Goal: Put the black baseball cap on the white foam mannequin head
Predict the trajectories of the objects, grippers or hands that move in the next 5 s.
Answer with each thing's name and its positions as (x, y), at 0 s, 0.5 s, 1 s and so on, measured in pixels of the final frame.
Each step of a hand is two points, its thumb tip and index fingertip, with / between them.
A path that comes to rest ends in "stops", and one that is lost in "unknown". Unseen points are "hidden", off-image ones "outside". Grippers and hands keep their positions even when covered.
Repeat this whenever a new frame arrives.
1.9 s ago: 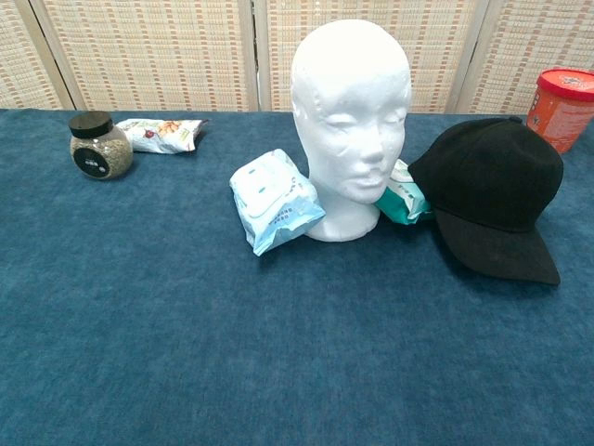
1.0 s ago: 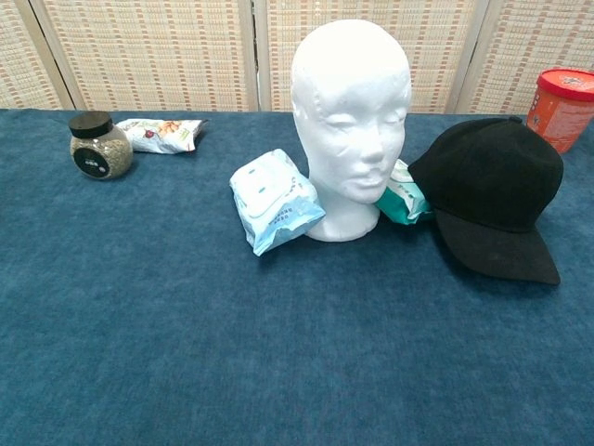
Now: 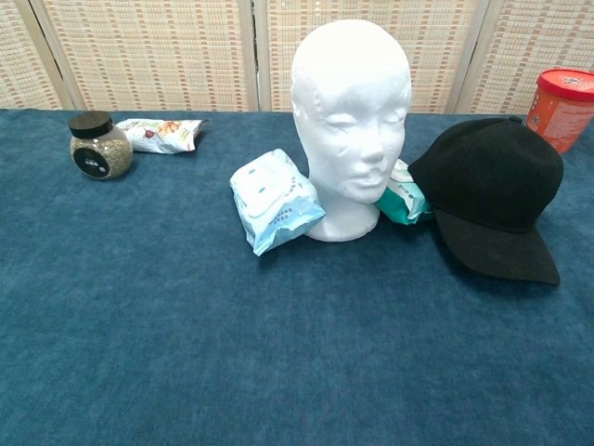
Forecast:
black baseball cap: (492, 193) (492, 193) (492, 193) (492, 191) (490, 178) (490, 167) (493, 157) (498, 141) (497, 139) (513, 123) (510, 92)
five-fingered robot hand: outside (550, 298)/(568, 277) (523, 290)/(540, 271) (519, 282)/(531, 256) (529, 257)/(519, 201) (538, 238)/(515, 167) (546, 222)/(534, 178) (559, 190)/(553, 174) (561, 175)/(551, 164) outside outside

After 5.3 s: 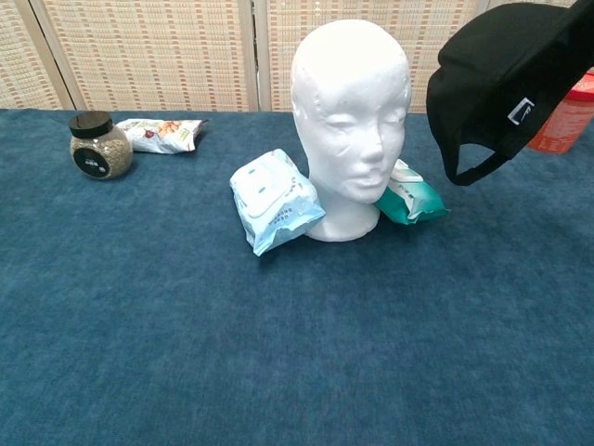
black baseball cap: (509, 74) (493, 48) (498, 25) (483, 18) (453, 17) (422, 17) (395, 18) (354, 21) (312, 23) (278, 23) (289, 20)

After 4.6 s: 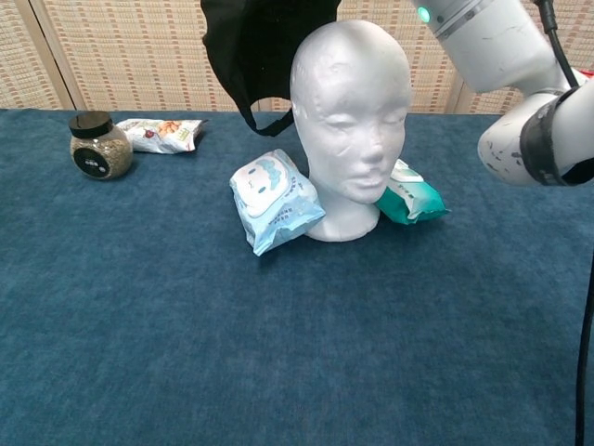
black baseball cap: (271, 22) (293, 20) (309, 19) (323, 19) (347, 22) (371, 37) (382, 56) (381, 71) (374, 86) (373, 93) (368, 98)
five-fingered robot hand: outside outside outside outside outside outside (515, 47)/(505, 34) (503, 93)/(496, 79) (477, 123)/(471, 109) (469, 141)/(464, 126) (460, 155)/(455, 138)

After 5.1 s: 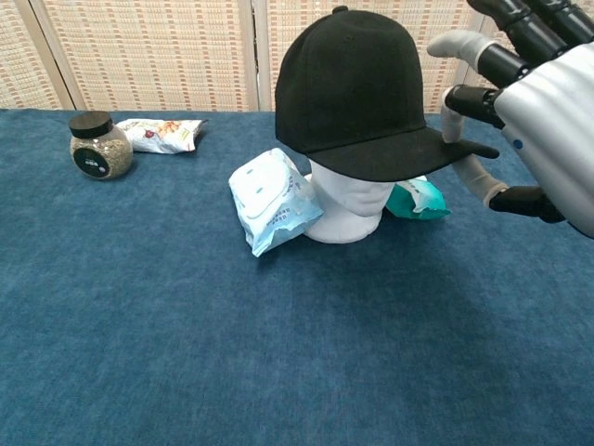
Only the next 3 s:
five-fingered robot hand: (456, 158)/(451, 140) (470, 159)/(461, 132) (495, 186)/(450, 39) (568, 171)/(533, 11) outside outside outside

